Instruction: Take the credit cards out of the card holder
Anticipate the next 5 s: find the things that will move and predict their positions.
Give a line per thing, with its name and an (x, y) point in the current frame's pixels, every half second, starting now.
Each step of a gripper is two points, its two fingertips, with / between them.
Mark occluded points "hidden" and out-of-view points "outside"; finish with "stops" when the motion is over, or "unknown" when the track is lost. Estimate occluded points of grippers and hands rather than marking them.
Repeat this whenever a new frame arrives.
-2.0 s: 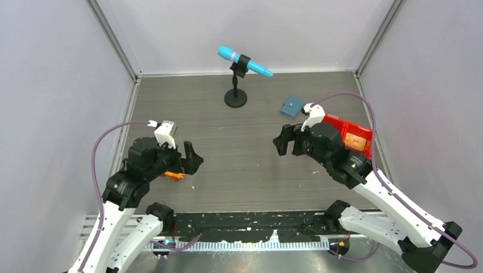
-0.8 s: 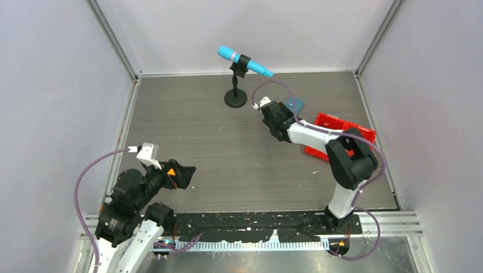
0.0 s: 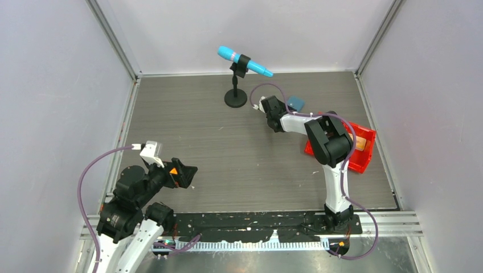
blue card holder: (294, 105) (294, 105) (268, 122) (249, 154) (246, 175) (246, 175) (246, 176) (244, 176) (241, 176) stops
robot's left gripper: (176, 163)/(196, 166) (177, 163)/(197, 166) (176, 163)/(197, 166) (174, 163)/(195, 165) (174, 163)/(196, 165) (186, 167)/(204, 166) (202, 172)/(218, 170) (214, 174)/(228, 174) (219, 176)/(232, 176) (229, 177)/(241, 177) (235, 179)/(242, 179)
robot's right gripper: (290, 118)/(295, 110) (292, 113)/(292, 113) (271, 125)/(271, 125) (251, 162)/(251, 162) (249, 193)/(250, 186) (249, 180)/(257, 171) (252, 178)/(264, 176) (247, 178)/(254, 179) (248, 178)/(248, 178) stops

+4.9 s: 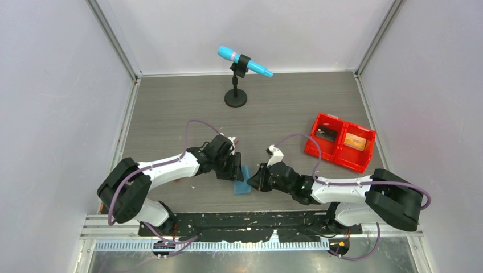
robot's left gripper: (234, 179)/(243, 179) (239, 179)/(240, 179) (236, 178)/(237, 178) (236, 178)/(237, 179) (236, 179)/(237, 179) (234, 180)/(235, 180) (230, 182)/(231, 182) stops
robot's right gripper: (248, 182)/(249, 182) (249, 182)/(250, 182) (252, 178)/(257, 177) (245, 179)/(261, 175) (240, 184)/(256, 179) (247, 182)/(262, 178) (255, 176)/(270, 173) (267, 176)/(280, 174) (260, 171)/(275, 169) (243, 176)/(252, 173) (239, 181)/(250, 177)

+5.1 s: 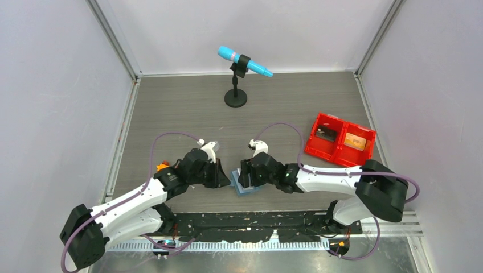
robot's right gripper: (239, 180)/(251, 177) (241, 180)/(253, 176) (248, 176)/(261, 173) (261, 176)/(271, 174) (259, 173)/(268, 171) (242, 177)/(248, 175) (234, 183)/(245, 179) (238, 182)/(249, 178) (240, 181)/(252, 177) (252, 178)/(265, 174) (253, 174)/(264, 171)

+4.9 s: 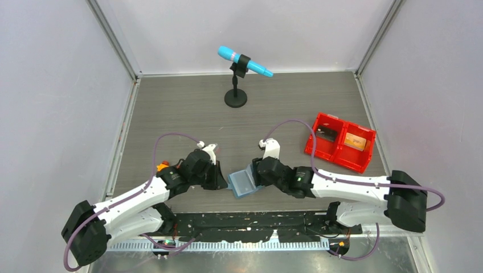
robot's left gripper: (226, 185)/(227, 185) (228, 184)/(229, 184) (228, 184)/(229, 184) (227, 183)/(228, 183) (226, 183)/(227, 183) (226, 184)/(227, 184) (226, 184)/(227, 184) (226, 184)/(227, 184) (226, 184)/(227, 184) (225, 182)/(227, 182) (232, 179)/(235, 179)
robot's right gripper: (254, 175)/(265, 171) (235, 181)/(247, 176) (238, 182)/(250, 177) (242, 180)/(254, 175) (246, 178)/(258, 173) (255, 176)/(266, 172) (261, 176)/(273, 171) (267, 174)/(273, 172) (261, 170)/(262, 169) (262, 172)/(263, 172) (262, 175)/(263, 174)

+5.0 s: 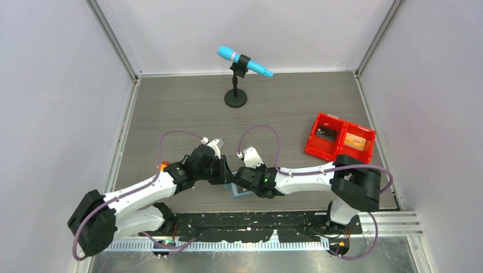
robot's left gripper: (233, 179)/(235, 179) (240, 181)/(242, 181) (245, 181)/(247, 180) (238, 182)/(240, 182) (231, 186)/(233, 186) (231, 186)/(233, 186) (231, 186)/(233, 186) (227, 185)/(231, 185) (230, 185)/(233, 185) stops
robot's right gripper: (262, 175)/(263, 174) (256, 178)/(259, 176) (247, 179)/(251, 177) (252, 180)/(256, 178) (247, 182)/(252, 180) (245, 182)/(249, 181) (247, 181)/(248, 181) (246, 184)/(247, 184) stops

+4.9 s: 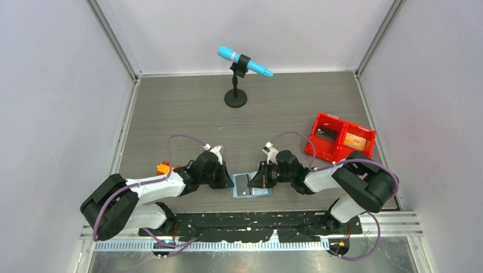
black credit card: (243, 185) (244, 185) (245, 184) (247, 184) (249, 183) (252, 183) (258, 180) (262, 176) (257, 173) (253, 171) (252, 173)
robot's left gripper: (233, 184)/(233, 184) (233, 184)/(234, 184) (234, 183)/(235, 183) (234, 183)/(235, 183) (234, 183)/(235, 183) (234, 183)/(235, 183) (233, 184)/(235, 184) (231, 182)/(237, 181) (237, 175)/(244, 175) (242, 174)/(248, 175) (248, 174)/(248, 174)
robot's right gripper: (248, 185)/(249, 185) (249, 185)/(250, 185) (251, 184)/(251, 184) (253, 184)/(253, 184) (254, 183)/(255, 183) (257, 183)/(257, 183) (265, 179)/(265, 179) (268, 177)/(268, 177) (262, 171)/(262, 171) (260, 172)/(260, 172) (259, 174)/(259, 174)

